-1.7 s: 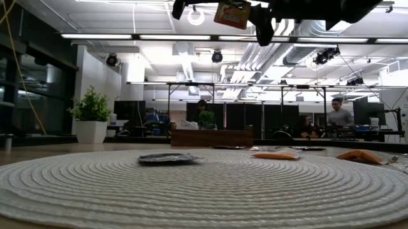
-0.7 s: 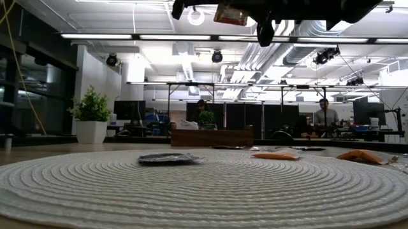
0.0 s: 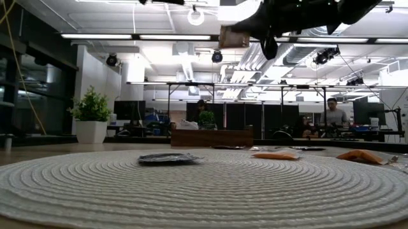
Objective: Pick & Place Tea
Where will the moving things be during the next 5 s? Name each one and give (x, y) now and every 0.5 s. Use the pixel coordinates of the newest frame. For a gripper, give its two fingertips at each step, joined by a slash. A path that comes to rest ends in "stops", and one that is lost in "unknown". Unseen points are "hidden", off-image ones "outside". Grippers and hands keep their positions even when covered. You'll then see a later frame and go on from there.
yellow and red tea packet: (234, 37) (233, 62) (232, 86) (231, 108) (232, 115) (233, 122) (234, 127) (234, 130) stops
robot's left gripper: (183, 4)/outside (163, 2)/outside outside outside outside outside outside outside outside outside outside
robot's right gripper: (231, 29)/(231, 29) (238, 49)/(238, 49) (228, 81)/(228, 81) (227, 104)/(227, 104) (231, 115)/(231, 115) (228, 114)/(228, 114) (228, 116)/(228, 116) (228, 118)/(228, 118) (227, 115)/(230, 117) (236, 85)/(238, 88) (251, 64)/(253, 68)

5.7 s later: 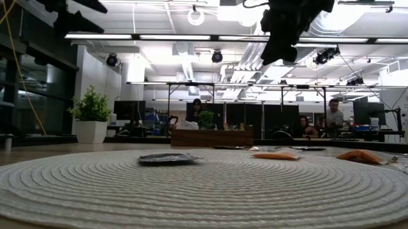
dark silver foil tea packet: (169, 158) (169, 158) (169, 158) (169, 158) (169, 158) (169, 158) (169, 158) (171, 159) (178, 159) (183, 158) (183, 158)
robot's left gripper: (104, 34)/(108, 15) (110, 46)/(109, 24) (114, 51)/(110, 29) (123, 62)/(118, 40) (127, 88)/(121, 66) (147, 97)/(142, 73) (147, 114)/(141, 90) (146, 115)/(140, 91) (145, 115)/(140, 91) (143, 115)/(136, 90) (142, 158)/(145, 129)
robot's right gripper: (261, 59)/(263, 64) (261, 43)/(261, 52) (262, 27)/(262, 30) (230, 29)/(230, 29) (209, 65)/(209, 65) (177, 98)/(177, 98) (169, 137)/(169, 137) (177, 145)/(177, 145) (196, 157)/(196, 157) (201, 162)/(201, 162) (200, 162)/(200, 162)

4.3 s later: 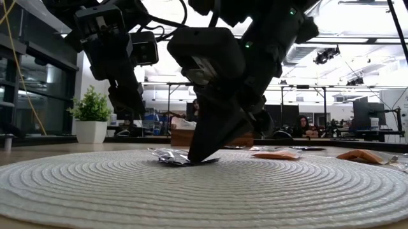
dark silver foil tea packet: (182, 158) (183, 158) (183, 157) (182, 157) (181, 157) (178, 157) (177, 156) (177, 156) (176, 155) (173, 154) (171, 153)
round white woven placemat: (204, 187) (204, 187) (203, 187) (201, 186) (200, 186) (198, 185) (197, 184) (197, 184) (195, 183) stops
orange and clear tea packet: (276, 155) (276, 155) (273, 154) (270, 153) (269, 153) (267, 153) (266, 153) stops
robot's left gripper: (143, 113)/(136, 87) (141, 148)/(139, 124) (143, 160)/(151, 127) (156, 143)/(164, 109) (144, 155)/(154, 124) (151, 148)/(161, 115) (149, 151)/(160, 119) (147, 153)/(158, 120) (149, 152)/(160, 119) (149, 151)/(161, 119) (154, 155)/(159, 142)
robot's right gripper: (200, 161)/(200, 161) (200, 162)/(200, 162) (200, 162)/(200, 162) (198, 161)/(198, 161) (196, 160)/(196, 160) (191, 158)/(191, 158) (191, 157)/(191, 157) (190, 157)/(190, 157) (188, 155)/(188, 155) (184, 152)/(184, 152) (181, 151)/(181, 151)

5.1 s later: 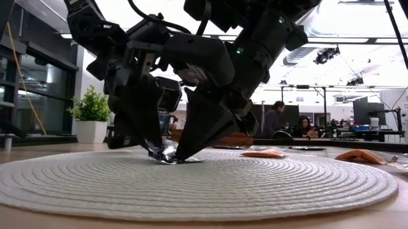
dark silver foil tea packet: (170, 153) (193, 137) (210, 111) (209, 46) hidden hidden hidden hidden hidden hidden hidden
robot's left gripper: (155, 152)/(158, 146) (160, 151)/(160, 151) (198, 112)/(198, 112) (196, 45)/(196, 45) outside outside outside outside outside outside (207, 24)/outside
robot's right gripper: (181, 151)/(181, 151) (176, 111)/(176, 111) (213, 50)/(213, 50) (231, 21)/(231, 21) outside outside outside outside outside outside (218, 6)/(218, 6)

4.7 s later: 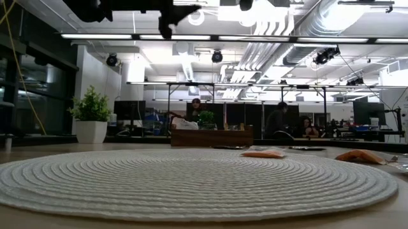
dark silver foil tea packet: hidden hidden (231, 70) (225, 85) (217, 104) (212, 118) (211, 123) (211, 129) (211, 132) stops
robot's left gripper: (201, 6)/outside (201, 29)/(204, 0) (183, 20)/outside (180, 20)/outside (179, 19)/outside (179, 19)/outside (178, 21)/outside (178, 21)/outside (178, 21)/outside (179, 24)/outside (183, 48)/(190, 27)
robot's right gripper: outside (224, 29)/(224, 29) (237, 59)/(237, 59) (221, 83)/(221, 83) (212, 101)/(212, 101) (213, 111)/(213, 111) (213, 119)/(213, 119) (213, 119)/(213, 119) (212, 113)/(215, 116) (217, 89)/(219, 92) (230, 101)/(230, 101)

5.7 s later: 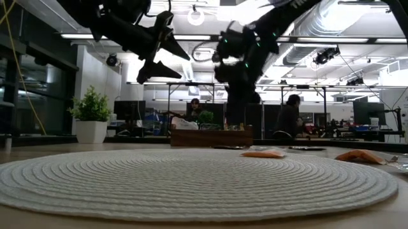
flat dark tea packet: (228, 148) (228, 148) (228, 148) (228, 148) (228, 148) (226, 147) (219, 147) (217, 147) stops
robot's left gripper: (182, 77)/(190, 60) (182, 77)/(190, 61) (196, 99)/(205, 82) (200, 104)/(209, 87) (200, 104)/(209, 87) (200, 104)/(209, 87) (196, 109)/(206, 91) (188, 143)/(202, 125) (202, 147)/(217, 130) (196, 150)/(212, 135) (198, 149)/(213, 134)
robot's right gripper: (227, 118)/(227, 118) (229, 117)/(229, 117) (238, 128)/(238, 128) (238, 136)/(238, 136) (230, 142)/(230, 142) (229, 140)/(229, 140) (231, 158)/(231, 158) (230, 159)/(230, 159) (226, 158)/(226, 158) (225, 156)/(225, 156) (223, 154)/(223, 154)

